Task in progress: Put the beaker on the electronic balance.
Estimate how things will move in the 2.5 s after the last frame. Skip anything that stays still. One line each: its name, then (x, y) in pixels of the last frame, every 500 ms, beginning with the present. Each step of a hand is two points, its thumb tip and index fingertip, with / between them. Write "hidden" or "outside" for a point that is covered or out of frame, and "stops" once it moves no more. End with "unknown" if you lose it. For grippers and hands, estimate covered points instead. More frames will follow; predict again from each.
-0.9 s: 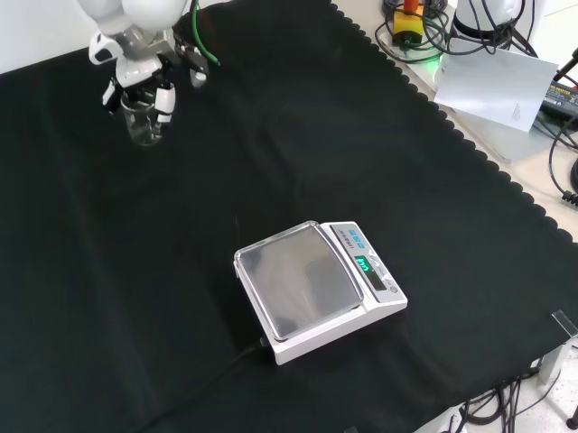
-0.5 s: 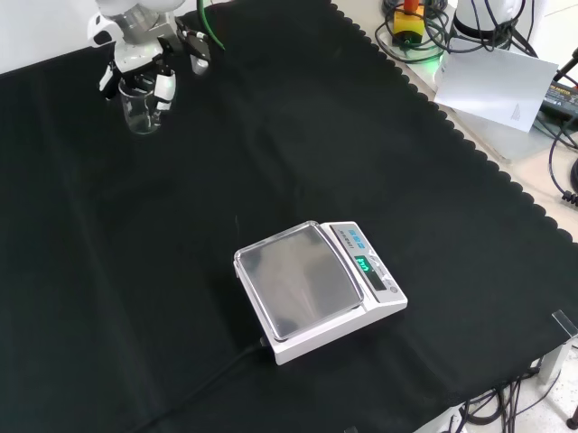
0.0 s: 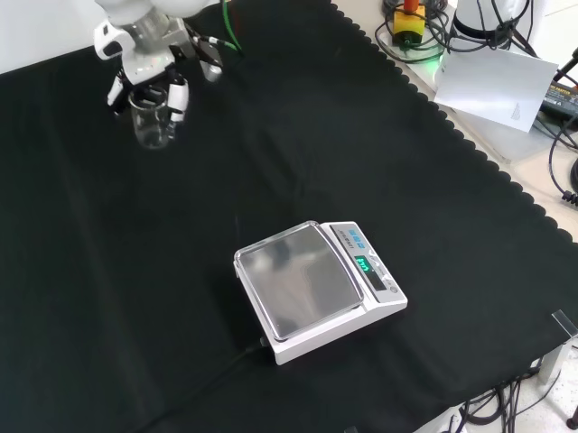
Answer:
clear glass beaker: (151, 118) (212, 170) (260, 204) (308, 239) (324, 254) (318, 257)
white robot hand: (171, 133)/(120, 112) (243, 180)/(182, 170) (290, 211)/(231, 212) (338, 241)/(281, 253) (353, 256)/(294, 275) (347, 261)/(282, 283)

